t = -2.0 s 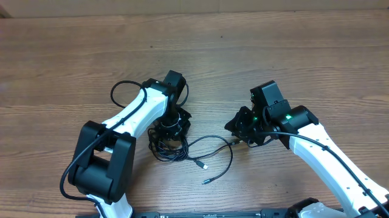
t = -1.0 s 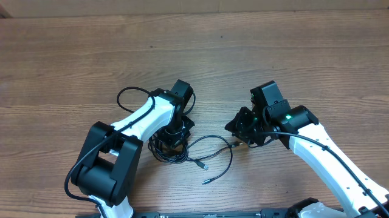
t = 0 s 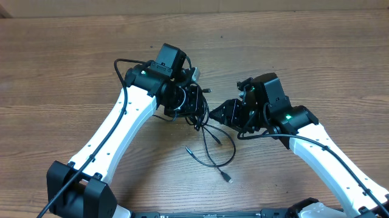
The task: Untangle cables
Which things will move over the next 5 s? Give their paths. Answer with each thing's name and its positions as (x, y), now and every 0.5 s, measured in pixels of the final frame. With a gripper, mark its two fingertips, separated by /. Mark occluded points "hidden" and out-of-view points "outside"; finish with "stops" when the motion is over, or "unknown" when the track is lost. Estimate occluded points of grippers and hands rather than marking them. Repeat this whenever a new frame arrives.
tangled black cables: (202, 123) (203, 123) (204, 123) (210, 123) (213, 126) (210, 130) (202, 136) (211, 134) (216, 132) stops
robot's left gripper: (203, 112)/(203, 112) (204, 112)/(204, 112) (207, 116)/(207, 116) (199, 101)/(199, 101) (147, 87)/(147, 87) (140, 102)/(148, 93) (136, 105)/(151, 91) (135, 106)/(152, 90) (134, 106)/(151, 90) (128, 108)/(149, 89) (127, 108)/(150, 89)
robot's right gripper: (211, 116)/(220, 119) (208, 112)/(216, 115) (211, 107)/(219, 110) (219, 117)/(219, 117) (236, 122)/(236, 122) (205, 117)/(205, 117) (212, 122)/(237, 122) (238, 117)/(265, 127) (214, 112)/(237, 115) (194, 132)/(210, 125) (200, 131)/(217, 124)

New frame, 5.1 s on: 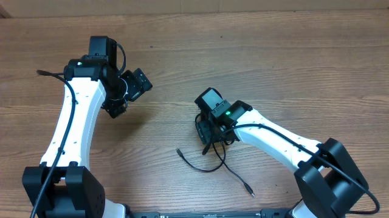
tangled black cables: (216, 132) (216, 132) (216, 132) (216, 132) (219, 131) (216, 133) (209, 137) (209, 137) (209, 136) (193, 136) (170, 136)
robot's left gripper: (127, 109)/(150, 88) (127, 109)/(150, 89) (127, 109)/(150, 89) (124, 109)/(146, 88) (124, 111)/(146, 90) (125, 111)/(147, 90) (126, 118)/(149, 97) (174, 133)/(198, 116) (206, 152)/(218, 134) (208, 151)/(208, 151) (159, 123)/(163, 121)
robot's right gripper: (202, 133)/(220, 126) (186, 132)/(202, 122) (197, 129)/(212, 120) (181, 137)/(196, 126) (207, 121)/(220, 115) (201, 134)/(204, 132) (179, 124)/(195, 121) (215, 106)/(248, 99) (241, 122)/(277, 116) (244, 127)/(280, 120) (242, 126)/(278, 120)

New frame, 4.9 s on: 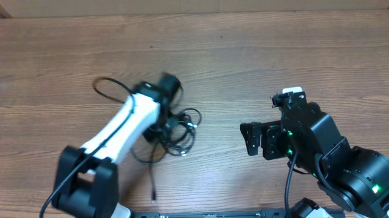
tangled black cables: (171, 137) (165, 134) (165, 134) (168, 131) (179, 117) (193, 103) (189, 107) (173, 104) (156, 102) (152, 101) (164, 103)
robot's left gripper: (161, 136)/(162, 136) (157, 136)/(180, 115) (168, 160)/(171, 132) (169, 145)/(169, 144) (171, 112)/(171, 112) (177, 102)/(177, 102) (189, 104)/(189, 104) (180, 100)/(182, 100) (148, 97)/(149, 96) (153, 95)/(153, 95) (155, 96)/(155, 96)
robot's right gripper: (244, 127)/(280, 121) (238, 124)/(274, 118) (238, 124)/(274, 118) (238, 124)/(274, 118) (234, 114)/(269, 114) (217, 111)/(240, 114) (220, 111)/(221, 111) (184, 118)/(184, 118) (177, 133)/(177, 133) (189, 123)/(206, 116) (185, 112)/(208, 113)

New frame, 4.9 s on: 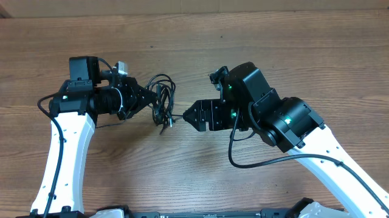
tangled black cables: (163, 102) (167, 106) (165, 105) (168, 101) (176, 95) (177, 91) (170, 95) (164, 108) (162, 117) (177, 115) (192, 114)
robot's left gripper: (156, 96)/(156, 96) (159, 97)/(159, 97) (159, 95)/(159, 95) (158, 76)/(158, 75) (161, 69)/(161, 69) (128, 61)/(128, 61) (76, 72)/(76, 72) (76, 93)/(76, 93) (139, 69)/(139, 69) (138, 55)/(138, 55) (154, 54)/(154, 54)
robot's right gripper: (186, 115)/(209, 113) (186, 112)/(199, 115) (179, 109)/(184, 110) (174, 132)/(174, 132) (226, 126)/(226, 126) (268, 125)/(268, 125) (307, 120)/(307, 120) (298, 109)/(314, 124) (220, 97)/(245, 107) (191, 95)/(215, 99) (165, 103)/(191, 101)

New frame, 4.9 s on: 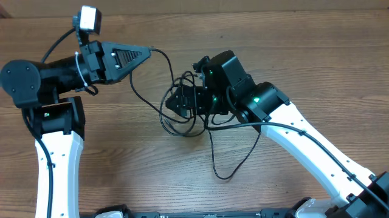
tangled black cables: (188, 114) (204, 113) (225, 124) (227, 125) (227, 125) (227, 125) (227, 125) (227, 125) (227, 124) (220, 116) (199, 89)
robot's left gripper: (149, 54)/(149, 54) (155, 52)/(155, 52) (122, 40)/(122, 40) (125, 44)/(124, 44) (137, 27)/(137, 23) (169, 45)/(181, 42) (192, 67)/(214, 82) (197, 87)/(204, 105) (209, 94)/(210, 98) (204, 73)/(204, 74) (189, 59)/(189, 59)
robot's right gripper: (169, 104)/(194, 102) (202, 99)/(206, 100) (237, 106)/(243, 109) (230, 100)/(258, 111) (236, 88)/(264, 102) (255, 86)/(286, 102) (264, 94)/(296, 110) (267, 93)/(299, 110) (265, 89)/(297, 105) (263, 91)/(294, 108) (229, 95)/(254, 110)

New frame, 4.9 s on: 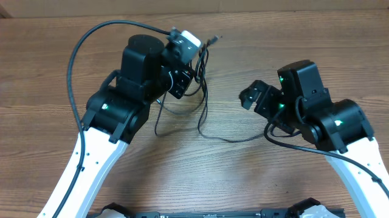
tangled black cables: (198, 88) (203, 92) (208, 92) (212, 87) (225, 99) (236, 109) (239, 109) (241, 109) (242, 109) (239, 110) (232, 110)
robot's left gripper: (190, 60)/(190, 60) (201, 60)/(201, 60) (212, 59)/(212, 59) (204, 54)/(204, 54) (160, 39)/(160, 39) (161, 75)/(182, 68) (223, 99)/(238, 104) (231, 114)/(241, 120) (239, 125)/(239, 125) (224, 123)/(224, 123) (150, 65)/(150, 65)
robot's right gripper: (241, 96)/(269, 113) (208, 87)/(226, 98) (194, 77)/(210, 81) (218, 93)/(218, 93) (274, 106)/(274, 106) (249, 100)/(249, 100) (251, 106)/(252, 106) (252, 106)/(252, 106) (252, 106)/(252, 106) (259, 106)/(259, 106) (267, 115)/(270, 115)

